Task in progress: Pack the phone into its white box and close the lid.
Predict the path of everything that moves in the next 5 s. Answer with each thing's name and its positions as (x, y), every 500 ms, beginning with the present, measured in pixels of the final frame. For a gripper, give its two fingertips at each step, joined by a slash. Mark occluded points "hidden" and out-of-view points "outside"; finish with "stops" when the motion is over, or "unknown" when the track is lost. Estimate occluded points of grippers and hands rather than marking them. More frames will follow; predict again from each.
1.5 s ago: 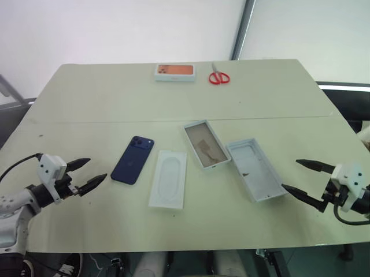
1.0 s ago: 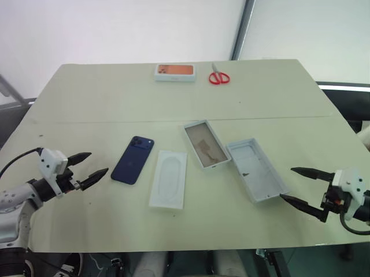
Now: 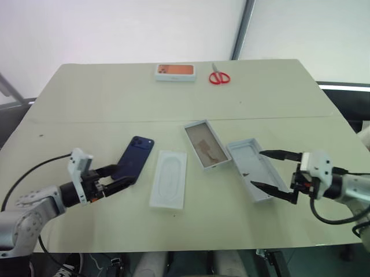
white insert tray: (169, 179) (170, 179) (172, 179) (176, 173) (172, 166) (164, 154) (161, 149) (157, 143) (162, 147) (174, 155) (182, 157)
white box base with brown interior: (207, 145) (209, 145) (211, 145) (211, 145) (210, 145) (206, 149) (199, 155) (193, 161) (190, 160) stops
white box lid with phone picture: (256, 170) (258, 171) (259, 172) (260, 172) (258, 172) (254, 174) (248, 177) (242, 181) stops
left gripper: (121, 166)/(136, 178) (140, 172)/(150, 178) (160, 178)/(164, 178) (169, 185)/(171, 184) (165, 180)/(167, 180) (157, 169)/(158, 168) (153, 163)/(155, 163) (149, 158)/(151, 157) (153, 161)/(154, 161) (162, 166)/(164, 166) (169, 166)/(171, 165)
right gripper: (259, 152)/(250, 181) (253, 149)/(243, 177) (246, 146)/(236, 173) (246, 144)/(235, 172) (241, 147)/(231, 175) (224, 158)/(217, 181) (210, 170)/(206, 184) (196, 182)/(195, 187) (189, 173)/(188, 195) (204, 172)/(203, 198) (208, 169)/(207, 195)

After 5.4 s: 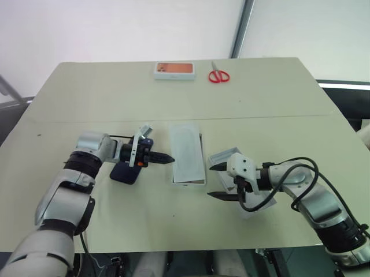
white box lid with phone picture: (241, 182) (240, 182) (240, 182) (240, 182) (241, 182) (241, 182) (241, 182) (240, 182) (241, 182) (249, 178) (254, 171)
left gripper: (173, 160)/(175, 160) (173, 156)/(175, 155) (159, 136)/(166, 141) (143, 134)/(154, 147) (139, 147)/(150, 163) (142, 148)/(153, 164) (143, 147)/(154, 163) (144, 145)/(155, 161) (145, 143)/(157, 159) stops
right gripper: (209, 168)/(207, 193) (207, 163)/(205, 188) (197, 153)/(195, 165) (183, 153)/(182, 155) (182, 162)/(181, 164) (189, 164)/(188, 166) (187, 161)/(186, 163) (197, 163)/(196, 164) (208, 165)/(207, 167) (217, 161)/(216, 163) (218, 151)/(218, 152)

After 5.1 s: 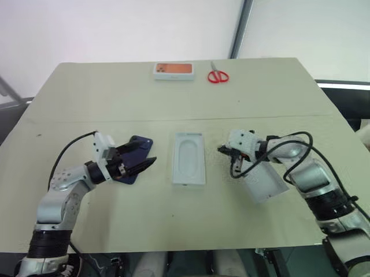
dark blue phone: (132, 160) (130, 160) (130, 160) (135, 161) (136, 163) (134, 164) (132, 164) (131, 157) (141, 148) stops
left gripper: (146, 141)/(157, 157) (117, 148)/(127, 154) (117, 158)/(121, 156) (125, 161)/(132, 159) (131, 164)/(137, 163) (134, 167)/(138, 166) (136, 169)/(139, 168) (135, 162)/(138, 161) (145, 154)/(148, 153) stops
right gripper: (218, 148)/(217, 150) (165, 141)/(164, 143) (150, 158)/(149, 160) (148, 160)/(147, 162) (148, 160)/(147, 162) (147, 160)/(147, 163) (147, 160)/(146, 163) (151, 138)/(147, 148) (184, 139)/(178, 162) (189, 156)/(185, 177) (186, 173)/(184, 185)

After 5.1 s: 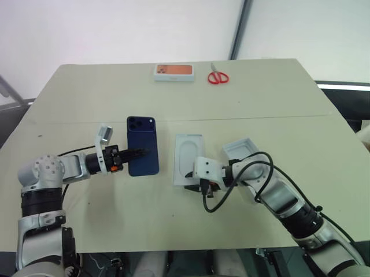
dark blue phone: (143, 146) (147, 147) (152, 149) (161, 152) (178, 160) (182, 165) (184, 165) (185, 166) (185, 167) (185, 167) (188, 167)
white insert tray: (190, 159) (188, 163) (187, 165) (186, 167) (186, 167) (186, 167) (186, 167) (186, 167) (185, 167) (185, 167) (188, 168)
white box base with brown interior: (190, 160) (188, 164) (187, 166) (186, 168) (186, 168) (186, 168) (186, 168) (186, 168) (185, 168) (185, 168) (188, 168)
left gripper: (147, 152)/(150, 151) (151, 154)/(154, 152) (156, 155)/(159, 154) (165, 158)/(167, 157) (183, 164)/(185, 164) (187, 166)/(189, 165) (184, 169)/(188, 168) (174, 164)/(178, 163) (161, 159)/(165, 158) (162, 162)/(164, 162) (171, 167)/(172, 169)
right gripper: (185, 176)/(184, 187) (189, 167)/(186, 184) (192, 155)/(188, 178) (202, 148)/(196, 175) (226, 157)/(221, 183) (222, 154)/(217, 180) (217, 153)/(211, 179) (215, 152)/(209, 177) (213, 151)/(208, 169) (208, 159)/(206, 166) (207, 166)/(206, 168)

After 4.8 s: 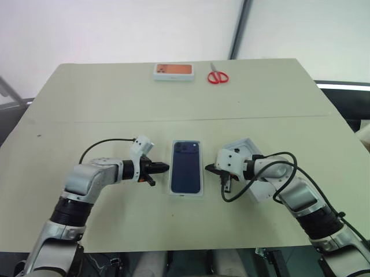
dark blue phone: (186, 167) (191, 168) (206, 167) (216, 165) stops
white insert tray: (186, 167) (192, 168) (206, 167) (217, 166) stops
white box base with brown interior: (186, 168) (192, 169) (206, 168) (217, 166) stops
white box lid with phone picture: (255, 170) (256, 170) (264, 172) (270, 172) (270, 171) (270, 171) (274, 168) (278, 164) stops
left gripper: (169, 166)/(170, 168) (174, 169)/(175, 171) (188, 168)/(189, 170) (199, 167)/(200, 168) (200, 165)/(201, 167) (201, 163)/(202, 165) (197, 162)/(199, 163) (193, 160)/(194, 162) (169, 149)/(172, 152) (161, 147)/(168, 168) (162, 149)/(169, 173)
right gripper: (205, 167)/(205, 168) (209, 166)/(208, 168) (222, 165)/(221, 167) (232, 164)/(231, 166) (233, 164)/(233, 165) (235, 163)/(234, 165) (237, 156)/(236, 158) (240, 149)/(239, 151) (246, 154)/(243, 160) (273, 153)/(254, 168) (270, 155)/(251, 172)

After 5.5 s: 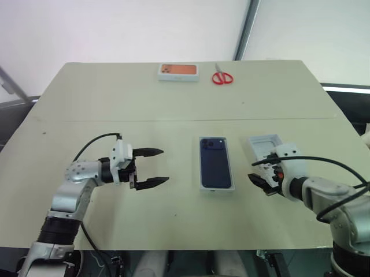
white box lid with phone picture: (276, 164) (274, 163) (238, 137) (206, 125) (187, 138) (182, 152) (190, 154) (206, 160) (211, 161) (214, 162) (217, 162)
left gripper: (164, 152)/(169, 178) (165, 151)/(172, 177) (163, 146)/(172, 170) (160, 141)/(169, 164) (157, 138)/(169, 159) (162, 145)/(168, 155) (182, 156)/(183, 159) (201, 158)/(202, 160) (186, 157)/(187, 158) (190, 160)/(192, 162) (197, 162)/(198, 164)
right gripper: (267, 157)/(247, 175) (262, 165)/(255, 172) (230, 147)/(227, 148) (202, 134)/(199, 133) (185, 143)/(182, 142) (180, 153)/(177, 152) (187, 152)/(184, 150) (230, 143)/(217, 147) (235, 147)/(231, 149) (233, 149)/(232, 151) (233, 150)/(232, 152)

